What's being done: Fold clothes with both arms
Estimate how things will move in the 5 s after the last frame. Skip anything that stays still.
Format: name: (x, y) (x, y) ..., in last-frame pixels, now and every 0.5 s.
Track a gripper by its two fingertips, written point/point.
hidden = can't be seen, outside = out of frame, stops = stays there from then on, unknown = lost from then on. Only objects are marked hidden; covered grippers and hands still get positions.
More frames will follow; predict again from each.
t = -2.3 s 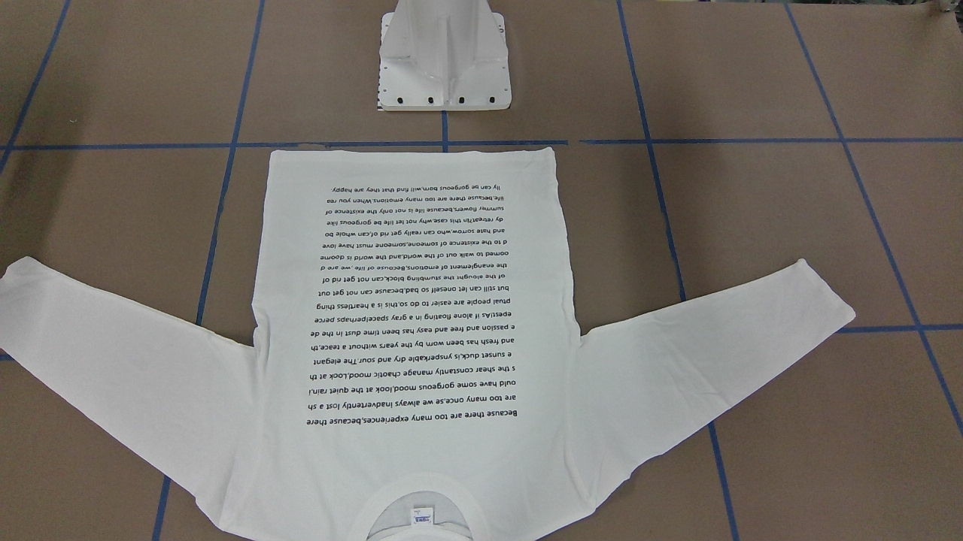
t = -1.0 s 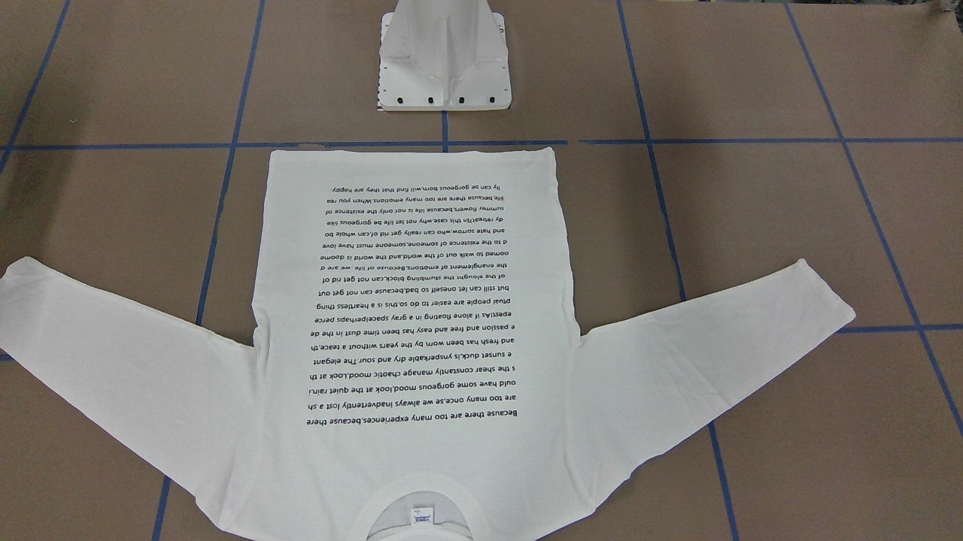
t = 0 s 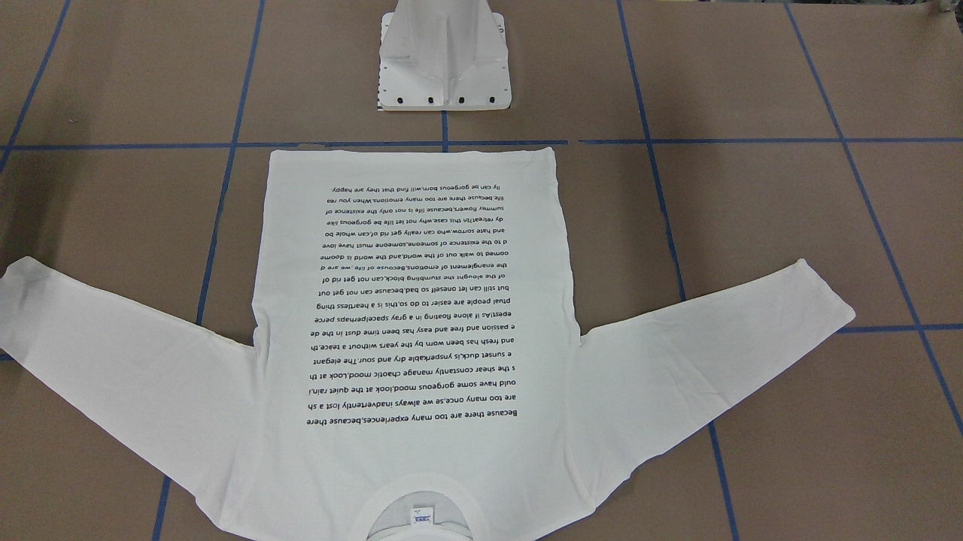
white long-sleeve shirt with black text: (417, 361) (417, 361) (417, 361) (417, 361) (417, 361) (418, 361) (435, 361) (449, 360) stops
robot's right gripper: outside outside outside outside outside (17, 312)/(16, 312) (203, 322)/(202, 322) (423, 287)/(423, 287) (524, 278)/(524, 278) (541, 293)/(540, 293) (565, 308)/(548, 307)

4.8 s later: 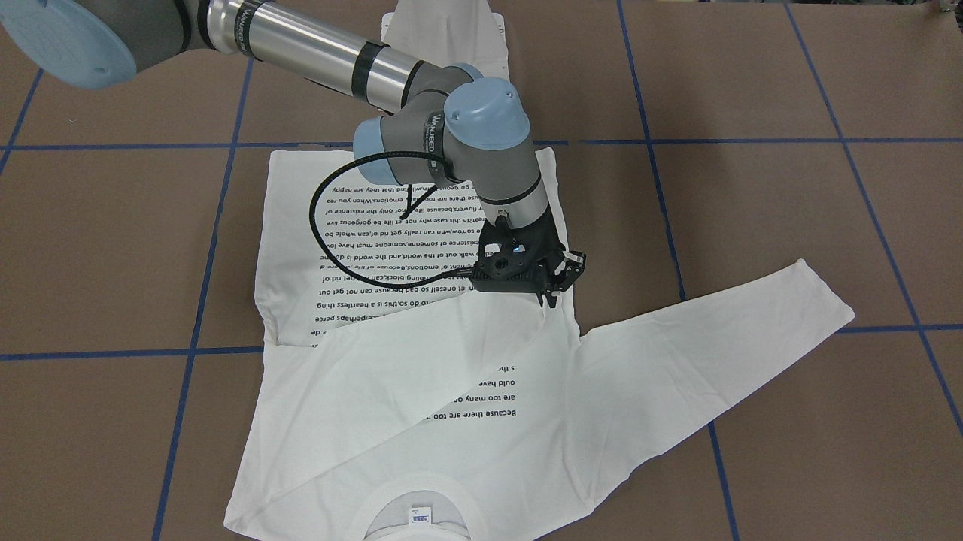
robot's left gripper: outside outside outside/(944, 181) (925, 258)/(876, 244) (881, 289)/(836, 282) (869, 311)/(828, 305) (863, 317)/(829, 312) (860, 316)/(830, 312) (852, 315)/(836, 313) (839, 314)/(839, 314) (748, 297)/(748, 297)
robot's right gripper: (551, 304)/(546, 304) (583, 313)/(548, 311) (571, 295)/(530, 291) (409, 255)/(366, 249) (272, 236)/(229, 232) (257, 233)/(215, 229) (257, 230)/(214, 227) (258, 229)/(215, 226) (259, 226)/(215, 223) (257, 224)/(214, 221) (220, 225)/(176, 221)

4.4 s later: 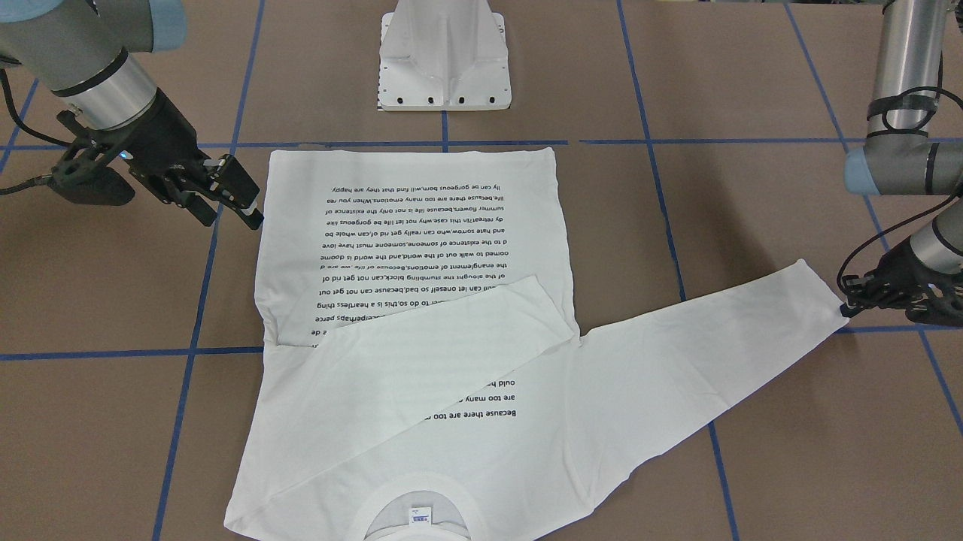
white long-sleeve shirt with black text: (456, 358) (445, 358) (434, 358) (422, 357) (409, 355) stops
robot's left gripper: (843, 314)/(842, 314) (789, 304)/(789, 304) (571, 278)/(571, 278) (376, 265)/(375, 265) (294, 248)/(293, 248) (278, 257)/(277, 257) (272, 270)/(272, 270) (263, 262)/(249, 262) (319, 229)/(274, 226) (485, 166)/(444, 152) (600, 152)/(561, 137)
robot's right gripper: (258, 224)/(215, 222) (234, 225)/(192, 221) (178, 224)/(126, 221) (111, 225)/(53, 224) (69, 223)/(8, 223) (64, 224)/(3, 223) (65, 226)/(4, 225) (65, 225)/(4, 224) (88, 211)/(32, 211) (151, 208)/(100, 200) (251, 173)/(209, 160)

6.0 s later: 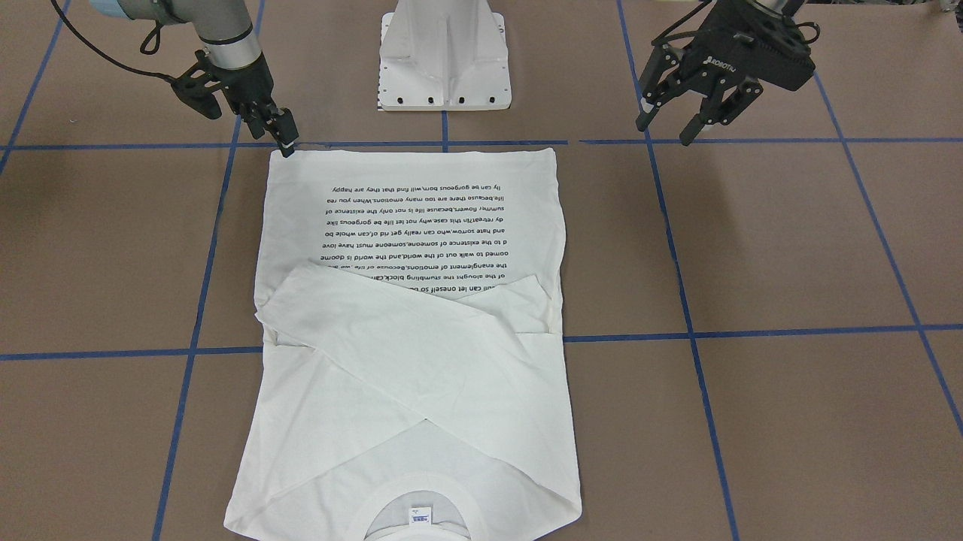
robot's left gripper: (681, 142)/(640, 129) (681, 142)/(640, 128) (682, 142)/(641, 128) (684, 142)/(642, 129) (687, 144)/(645, 130) (688, 144)/(645, 131) (691, 145)/(648, 132) (692, 145)/(648, 132) (682, 151)/(640, 142) (600, 133)/(565, 135) (569, 150)/(537, 156)
robot's right gripper: (289, 156)/(261, 138) (289, 156)/(263, 140) (289, 156)/(264, 141) (288, 155)/(271, 144) (285, 147)/(285, 147) (286, 152)/(282, 149) (294, 160)/(272, 145) (288, 164)/(271, 152) (281, 155)/(280, 154) stops

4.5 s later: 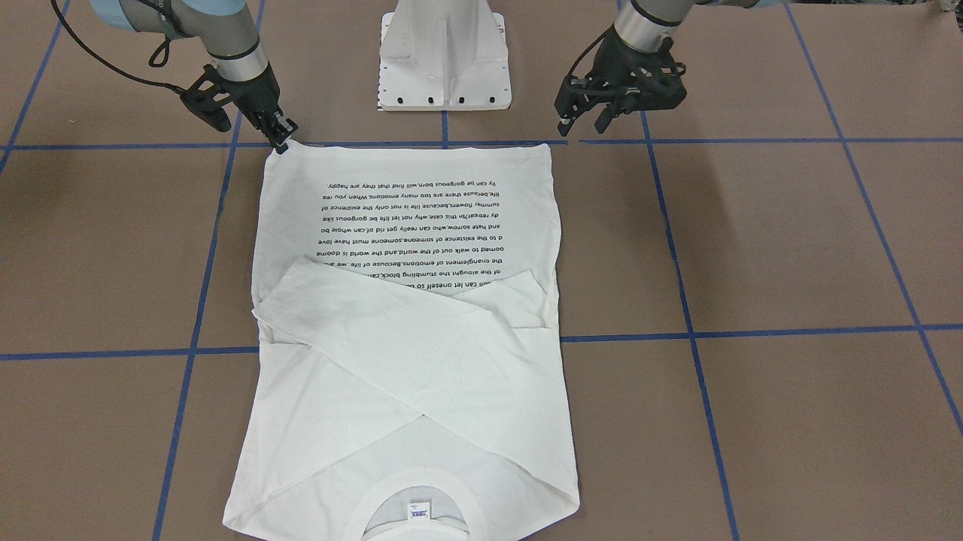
white long-sleeve shirt with black text: (406, 350) (406, 350) (406, 350) (406, 350) (406, 350) (406, 350) (412, 338) (418, 323) (425, 308) (425, 325) (424, 350)
robot's left gripper: (598, 133)/(564, 135) (568, 150)/(537, 157) (568, 156)/(540, 165) (554, 142)/(528, 151) (552, 143)/(530, 151) (549, 150)/(539, 154) (544, 150)/(544, 150) (545, 109)/(545, 109) (546, 84)/(545, 84) (546, 112)/(546, 112) (554, 195)/(554, 195)
robot's right gripper: (283, 152)/(281, 151) (280, 154)/(278, 154) (280, 155)/(278, 154) (280, 155)/(278, 154) (279, 155)/(278, 154) (279, 155)/(278, 154) (279, 155)/(278, 154) (290, 136)/(289, 136) (300, 105)/(299, 104) (280, 127)/(278, 127) (257, 228)/(256, 227)

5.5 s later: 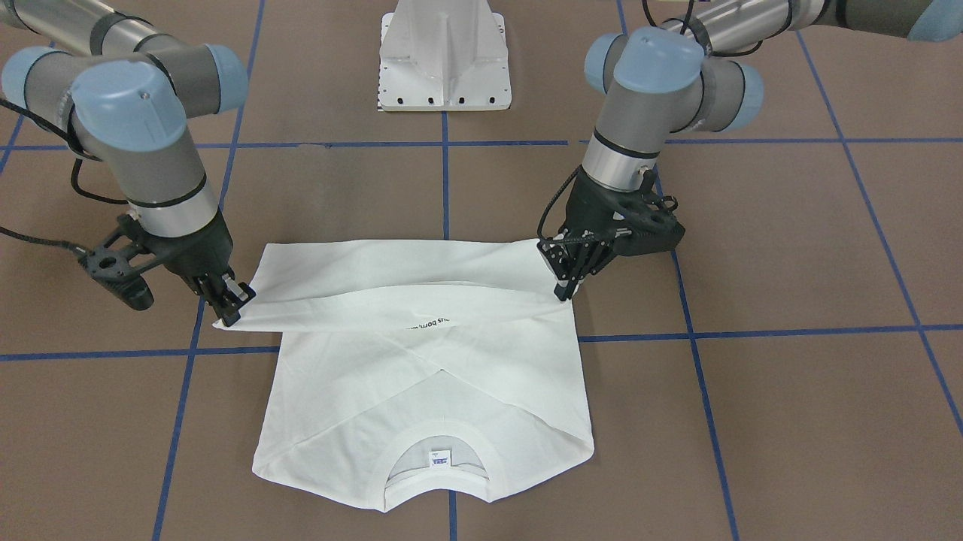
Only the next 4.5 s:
robot's left gripper: (562, 298)/(562, 298) (588, 361)/(588, 361) (593, 401)/(593, 401) (596, 413)/(596, 414) (605, 419)/(605, 419) (618, 418)/(617, 418) (644, 409)/(625, 416) (652, 396)/(632, 401) (654, 389)/(633, 394) (659, 388)/(639, 393)
robot's right gripper: (232, 322)/(231, 321) (237, 377)/(235, 375) (241, 407)/(239, 406) (250, 420)/(248, 419) (248, 431)/(247, 430) (253, 436)/(245, 430) (273, 436)/(238, 409) (281, 328)/(251, 304) (292, 291)/(265, 266) (295, 295)/(273, 274)

